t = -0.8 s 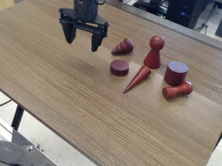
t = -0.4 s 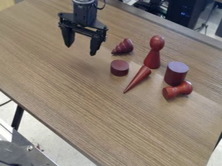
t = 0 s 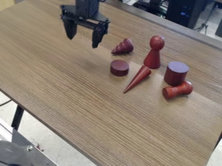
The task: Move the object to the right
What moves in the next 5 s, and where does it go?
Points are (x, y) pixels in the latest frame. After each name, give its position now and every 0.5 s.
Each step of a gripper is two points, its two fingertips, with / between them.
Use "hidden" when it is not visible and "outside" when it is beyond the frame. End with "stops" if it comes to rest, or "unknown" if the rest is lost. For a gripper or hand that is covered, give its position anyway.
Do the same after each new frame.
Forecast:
red wooden pawn: (154, 52) (154, 52) (154, 52) (154, 52) (154, 52) (154, 52) (155, 53) (152, 52) (142, 44) (117, 25) (91, 17)
black robot gripper: (71, 39)/(94, 48) (94, 22)/(117, 33) (114, 17)/(137, 30) (133, 22)/(155, 35) (141, 31)/(163, 44) (147, 39)/(168, 52) (148, 41)/(170, 53) (146, 44)/(162, 51) (135, 35)/(151, 42) (110, 17)/(126, 23) (83, 9)/(99, 14)

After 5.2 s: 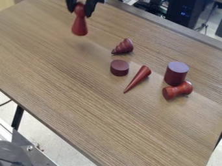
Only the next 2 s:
red wooden pawn: (80, 19) (70, 31) (70, 35) stops
black robot gripper: (71, 13)/(87, 17) (61, 25)/(78, 28) (60, 29)/(77, 32) (59, 26)/(81, 30) (58, 13)/(84, 18)

